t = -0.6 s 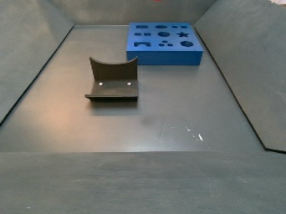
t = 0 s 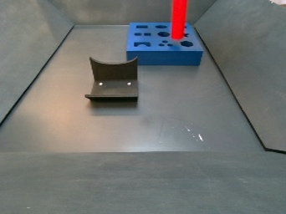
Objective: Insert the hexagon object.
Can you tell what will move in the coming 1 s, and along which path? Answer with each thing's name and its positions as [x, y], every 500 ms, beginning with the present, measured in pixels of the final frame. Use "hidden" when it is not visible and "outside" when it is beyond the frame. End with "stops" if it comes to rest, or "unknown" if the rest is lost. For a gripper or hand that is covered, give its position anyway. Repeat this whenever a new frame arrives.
red hexagonal peg: [179, 15] [190, 20] [194, 21]

